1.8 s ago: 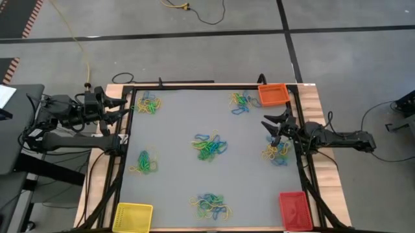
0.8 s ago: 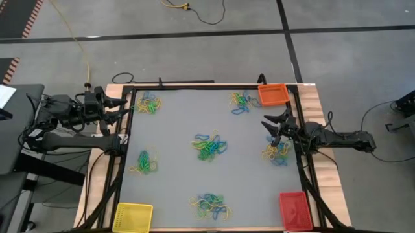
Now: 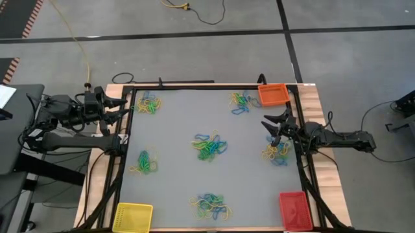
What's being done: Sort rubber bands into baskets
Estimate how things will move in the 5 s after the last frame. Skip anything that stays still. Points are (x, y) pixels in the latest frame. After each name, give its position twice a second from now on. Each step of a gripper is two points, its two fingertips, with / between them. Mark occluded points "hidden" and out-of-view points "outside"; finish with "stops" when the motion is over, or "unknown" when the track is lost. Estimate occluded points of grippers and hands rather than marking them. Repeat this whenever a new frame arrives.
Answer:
robot's left gripper: (129, 102)/(131, 109) (129, 102)/(131, 109) (129, 102)/(131, 109) (128, 95)/(131, 102) (135, 98)/(139, 105) (146, 104)/(150, 111) (156, 104)/(160, 111) (150, 104)/(154, 109) (144, 106)/(147, 112) stops

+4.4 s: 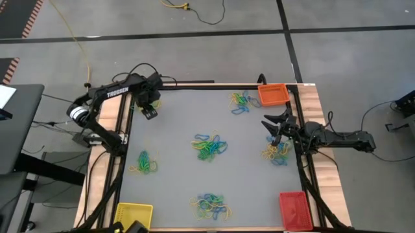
yellow plastic basket: (133, 218) (134, 218) (136, 218) (138, 217) (144, 214) stops
robot's left gripper: (143, 107)/(147, 113) (141, 109)/(145, 114) (144, 108)/(147, 113) (143, 114)/(143, 114) (146, 106)/(146, 106) (151, 103)/(151, 103) (163, 110)/(163, 110) (163, 98)/(163, 98) (151, 94)/(151, 94) (156, 100)/(156, 100) (157, 103)/(158, 104)
robot's right gripper: (261, 122)/(264, 116) (261, 122)/(264, 116) (261, 122)/(264, 116) (261, 122)/(264, 116) (261, 122)/(264, 116) (261, 122)/(264, 116) (260, 124)/(263, 118) (259, 132)/(259, 126) (257, 131)/(258, 125) (253, 134)/(254, 128) (252, 134)/(253, 128)

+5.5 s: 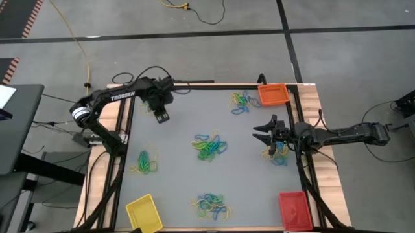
yellow rubber band: (151, 107) hidden hidden hidden hidden hidden (151, 149) (152, 144) (154, 139) stops
robot's left gripper: (159, 111)/(161, 114) (157, 117)/(158, 120) (155, 115)/(157, 119) (156, 112)/(156, 112) (149, 119)/(149, 119) (145, 140)/(145, 140) (143, 126)/(143, 126) (150, 120)/(150, 120) (155, 125)/(155, 125) (151, 162)/(151, 162) (142, 193)/(142, 193)

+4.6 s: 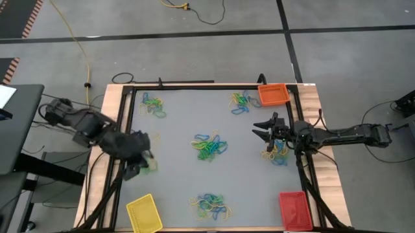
robot's left gripper: (148, 167)/(148, 167) (143, 199)/(143, 199) (142, 215)/(142, 215) (145, 214)/(145, 214) (141, 207)/(143, 213) (151, 189)/(151, 196) (152, 193)/(150, 200) (156, 196)/(151, 203) (155, 198)/(152, 203) (148, 199)/(148, 200) (140, 199)/(140, 199)
robot's right gripper: (252, 130)/(253, 124) (252, 138)/(252, 132) (253, 147)/(252, 141) stops

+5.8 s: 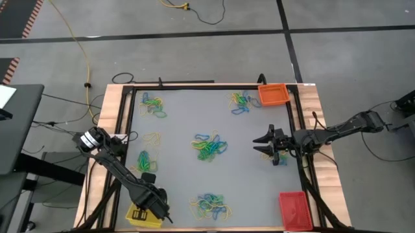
yellow plastic basket: (145, 213) (150, 210) (151, 210) (151, 211) (150, 211) (148, 212) (145, 213) (138, 215) (134, 216) stops
robot's left gripper: (143, 198)/(143, 199) (142, 196)/(141, 198) (139, 191)/(138, 198) (172, 195)/(173, 203) (174, 198)/(174, 205) (172, 204)/(172, 212) (166, 206)/(166, 214) (158, 209)/(158, 217) (155, 211)/(155, 219) (171, 182)/(171, 190) (174, 157)/(176, 164)

